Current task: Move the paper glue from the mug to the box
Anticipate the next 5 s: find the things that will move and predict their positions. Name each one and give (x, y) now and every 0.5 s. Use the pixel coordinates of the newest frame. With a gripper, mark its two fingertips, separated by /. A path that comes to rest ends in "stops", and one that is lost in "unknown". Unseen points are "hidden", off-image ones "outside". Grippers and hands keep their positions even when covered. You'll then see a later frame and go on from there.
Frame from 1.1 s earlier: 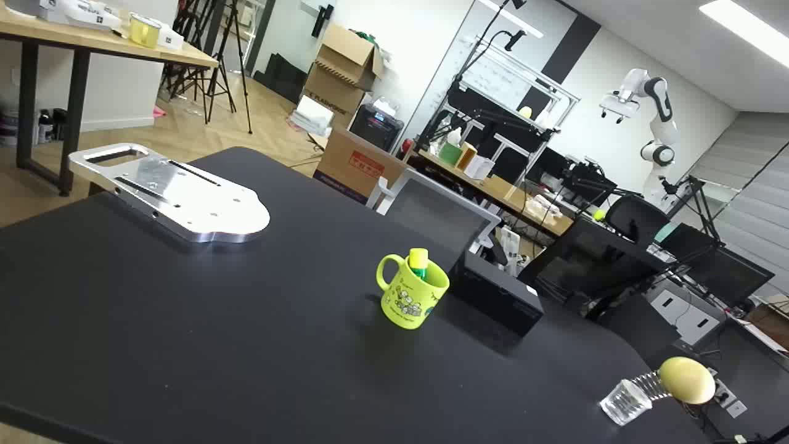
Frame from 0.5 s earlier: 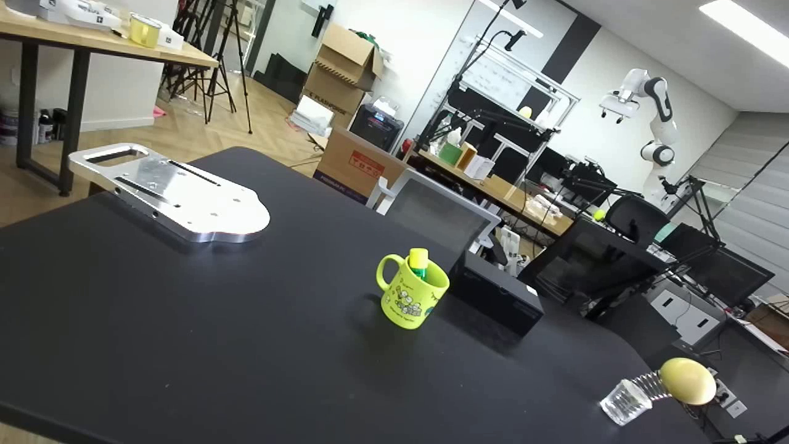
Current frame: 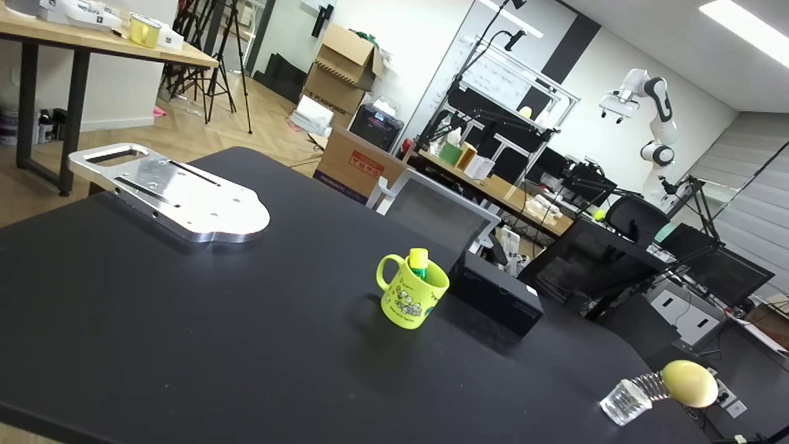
gripper: outside outside (737, 304)/(702, 288) (640, 258)/(623, 259) (614, 247)/(606, 254) (614, 248)/(606, 255) (580, 249)/(571, 259) (513, 234)/(503, 245) (465, 226)/(454, 239) (440, 226)/(426, 239) (430, 232)/(414, 243)

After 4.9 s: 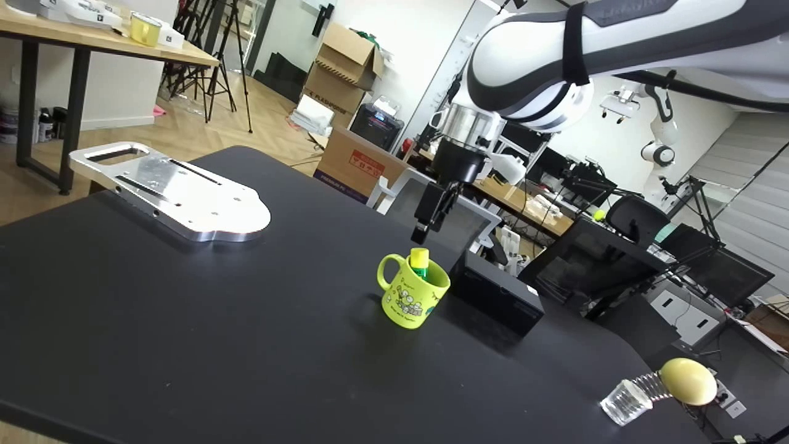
green and yellow glue stick: (418, 281) (418, 281) (418, 281) (420, 278) (451, 248) (495, 219) (524, 217) (538, 236) (541, 257) (537, 268) (537, 275)
gripper: (433, 230)/(417, 241) (425, 239)/(407, 248) (422, 254)/(410, 259) (421, 253)/(414, 256) (448, 225)/(442, 227) (500, 193)/(494, 193) (534, 191)/(526, 191) (551, 217)/(542, 217) (552, 236)/(543, 236) (549, 249)/(540, 248) (551, 256)/(541, 254)

